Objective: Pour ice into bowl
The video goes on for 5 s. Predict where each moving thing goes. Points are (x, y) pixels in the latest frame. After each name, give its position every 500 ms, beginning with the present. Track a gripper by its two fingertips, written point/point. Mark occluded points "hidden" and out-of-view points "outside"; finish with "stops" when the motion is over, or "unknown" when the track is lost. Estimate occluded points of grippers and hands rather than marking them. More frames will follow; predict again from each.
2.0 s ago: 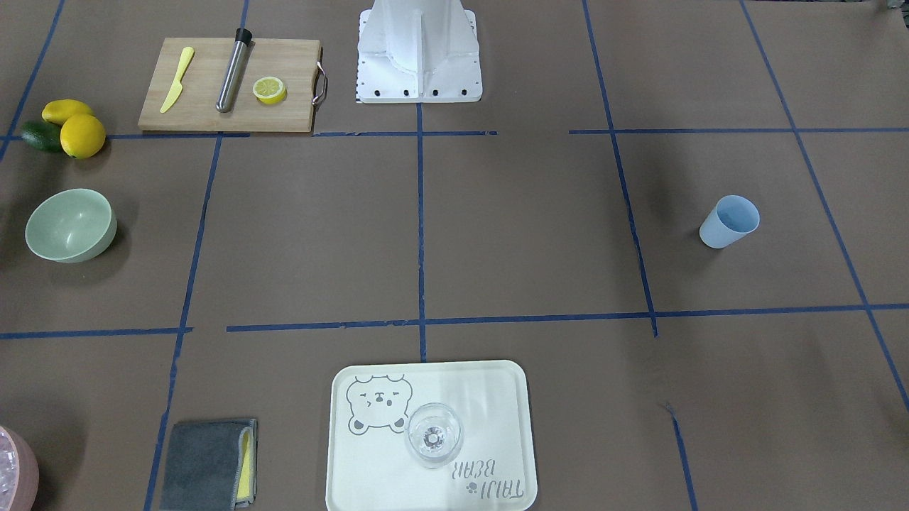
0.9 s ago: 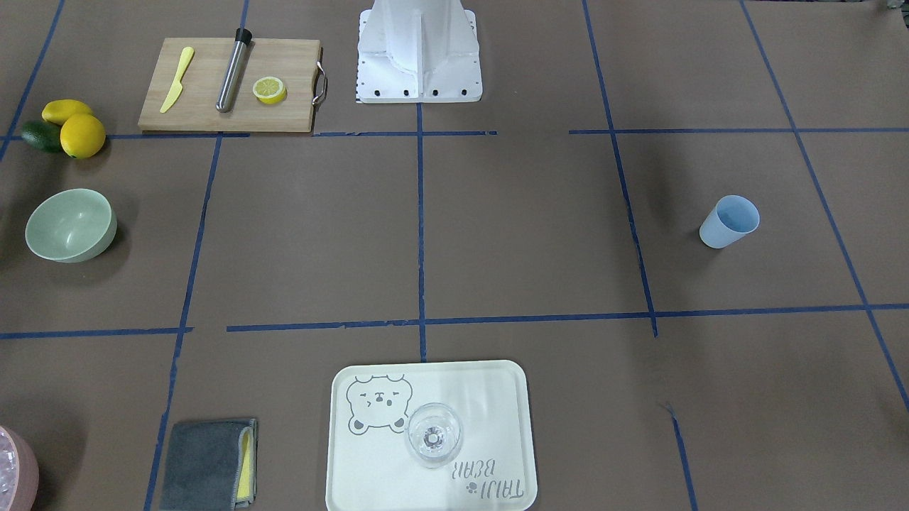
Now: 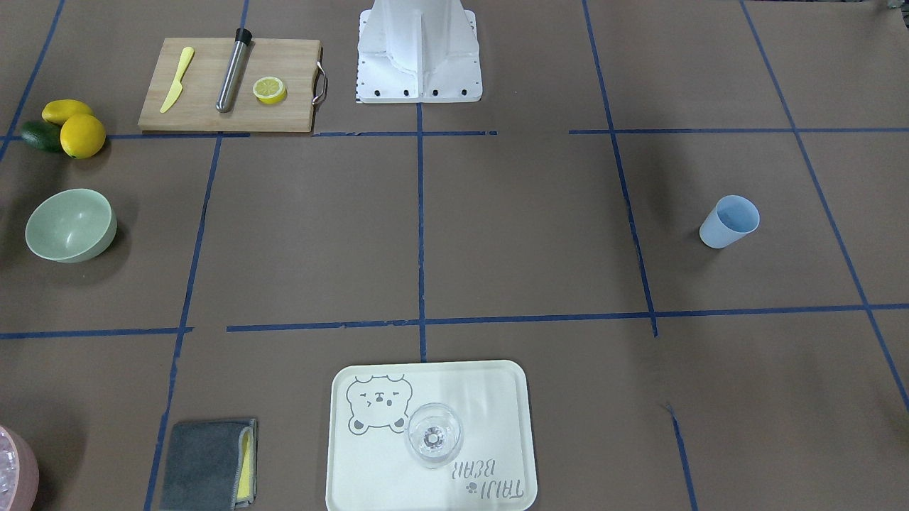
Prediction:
green bowl: (71, 226) (71, 226) (71, 226) (80, 227) (100, 228) (121, 230) (145, 232) (320, 217) (489, 203) stops
robot's left gripper: outside outside/(898, 214) outside/(897, 213) outside/(897, 213) outside/(898, 213) outside/(898, 213) outside/(897, 212) outside/(896, 215) outside/(883, 218) (872, 241)/(819, 222) (833, 217)/(779, 205)
robot's right gripper: outside outside (39, 207)/outside (53, 220)/(8, 228) (58, 232)/(33, 236) (60, 231)/(58, 231) (142, 239)/(140, 239) (322, 221)/(320, 221) (451, 199)/(449, 199) (459, 200)/(455, 200) (469, 206)/(438, 202)

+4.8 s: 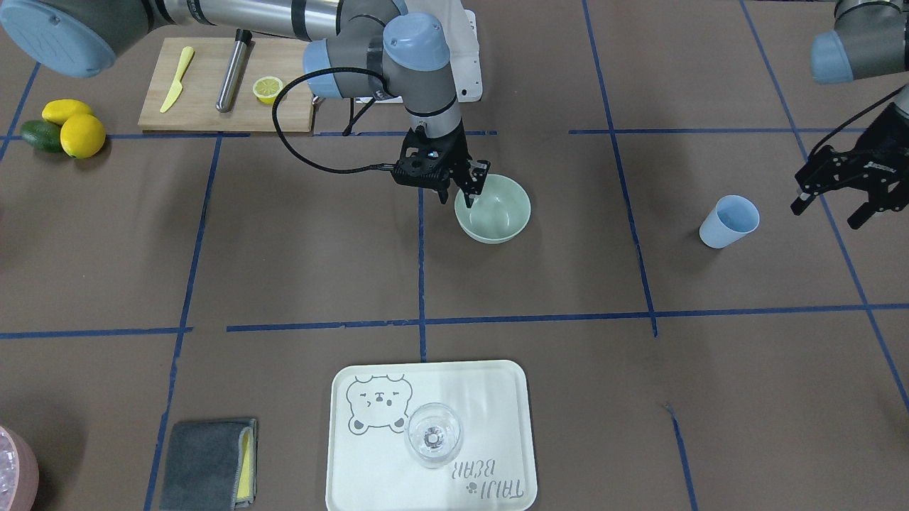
robot's left gripper: (849, 226)/(795, 212) (816, 202)/(765, 195) (787, 192)/(740, 191) (771, 182)/(724, 182) (773, 187)/(724, 189) (754, 194)/(708, 196) (736, 206)/(691, 207) (738, 214)/(693, 215) (742, 224)/(697, 226) (751, 233)/(706, 236) (752, 240)/(706, 244)
robot's right gripper: (465, 202)/(447, 200) (433, 211)/(386, 204) (384, 218)/(338, 210) (375, 222)/(329, 214) (369, 227)/(323, 219) (366, 229)/(320, 220) (362, 230)/(316, 221) (362, 230)/(315, 221) (360, 231)/(314, 222) stops

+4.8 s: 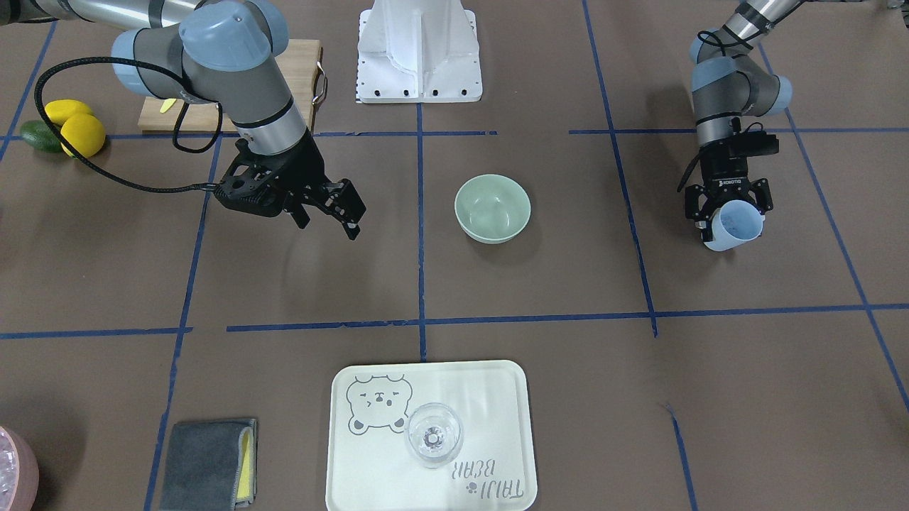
light blue cup: (734, 226) (735, 224) (736, 222) (708, 207) (658, 192) (592, 190) (570, 189) (548, 187) (527, 186) stops
ice cubes: hidden hidden (733, 227) (705, 212) (656, 197) (596, 194) hidden hidden hidden hidden hidden
robot's left gripper: (755, 236)/(710, 241) (751, 246)/(708, 251) (749, 247)/(713, 248) (726, 232)/(687, 229) (665, 220)/(624, 213) (608, 217)/(569, 212) (573, 209)/(547, 206) (544, 210)/(534, 208) (526, 208)/(527, 207) (526, 200)/(532, 202) (531, 199)/(540, 202)
robot's right gripper: (354, 234)/(308, 224) (355, 232)/(309, 223) (356, 231)/(310, 222) (356, 229)/(309, 221) (346, 233)/(300, 223) (328, 243)/(283, 231) (324, 245)/(278, 233) (324, 244)/(279, 233) (325, 243)/(279, 232) (319, 239)/(274, 229) (314, 238)/(269, 227)

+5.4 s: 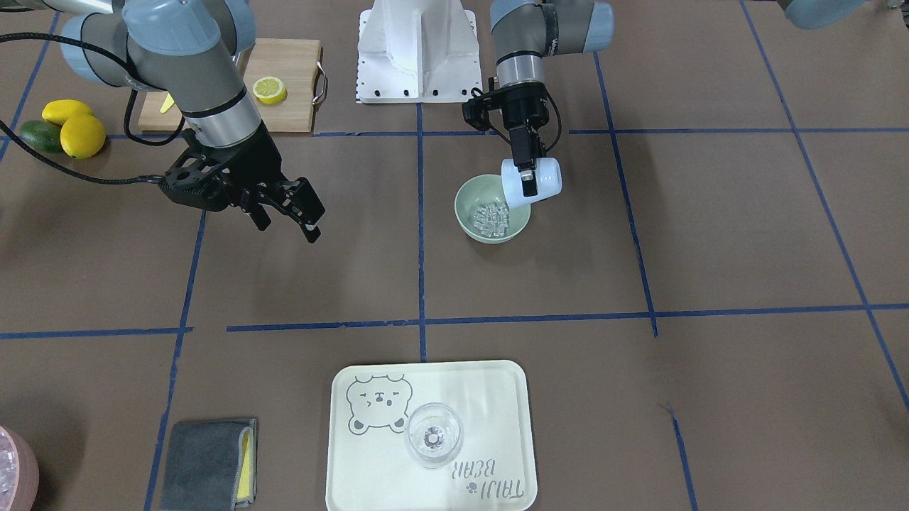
light blue cup: (531, 180) (541, 178) (551, 175) (594, 175) (651, 179) (691, 185) (705, 192) (719, 199) stops
robot's left gripper: (533, 196)/(541, 200) (553, 195)/(542, 200) (579, 192)/(548, 197) (602, 194)/(564, 199) (670, 202)/(634, 204) (715, 205)/(679, 210) (730, 214)/(697, 219) (732, 218)/(701, 223) (737, 218)/(705, 222) (749, 211)/(706, 218) (748, 203)/(704, 210)

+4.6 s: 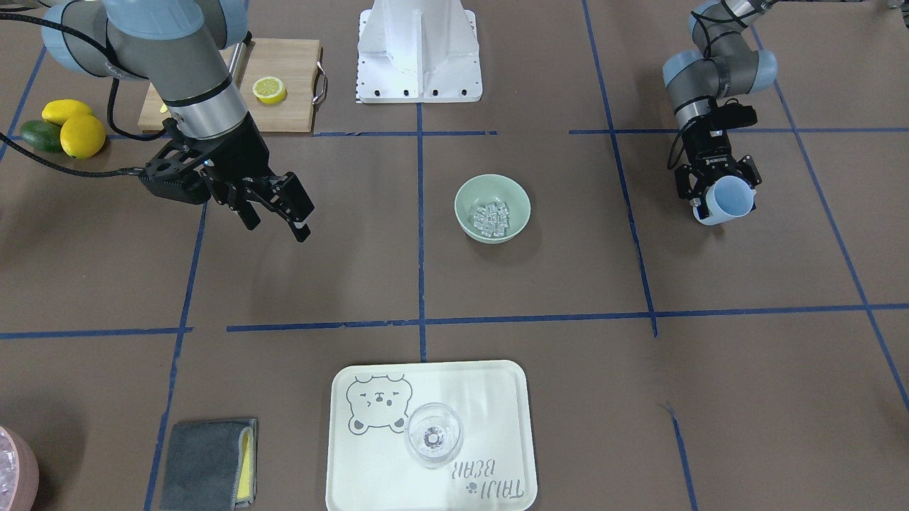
robot's left gripper: (750, 211)/(707, 217) (747, 202)/(703, 209) (729, 197)/(684, 201) (730, 185)/(684, 186) (727, 170)/(680, 165) (773, 165)/(723, 155) (843, 175)/(788, 163) (869, 201)/(811, 186) stops
robot's right gripper: (304, 237)/(258, 227) (305, 234)/(259, 224) (305, 234)/(259, 224) (309, 232)/(263, 222) (310, 232)/(263, 222) (307, 233)/(261, 223) (350, 211)/(304, 205) (424, 205)/(379, 197) (459, 202)/(415, 194) (476, 207)/(435, 200) (464, 208)/(457, 207)

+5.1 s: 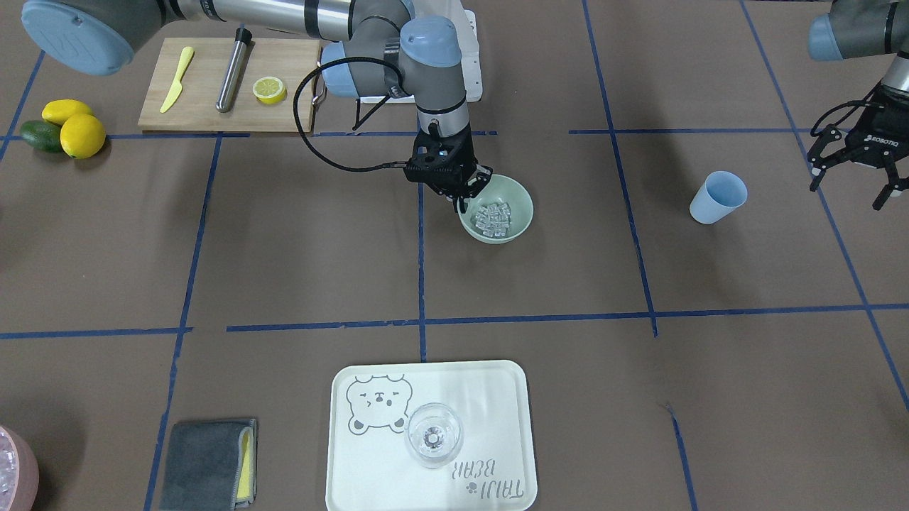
green bowl: (496, 209) (424, 204) (352, 203) (277, 210) (202, 216) (139, 221) stops
ice cubes: (493, 219) (428, 214) (361, 212) (289, 218) (217, 224) (156, 229) stops
robot's left gripper: (873, 207)/(814, 190) (873, 207)/(814, 190) (874, 207)/(814, 190) (873, 207)/(814, 190) (873, 207)/(814, 190) (873, 207)/(814, 190) (874, 207)/(815, 190) (901, 221)/(841, 204) outside/(890, 211) outside/(887, 184) outside
robot's right gripper: (462, 206)/(460, 206) (396, 203)/(393, 203) (256, 210)/(253, 210) (139, 224)/(137, 224) (113, 227)/(110, 227) (122, 221)/(103, 222) (79, 223)/(40, 222) outside outside outside outside

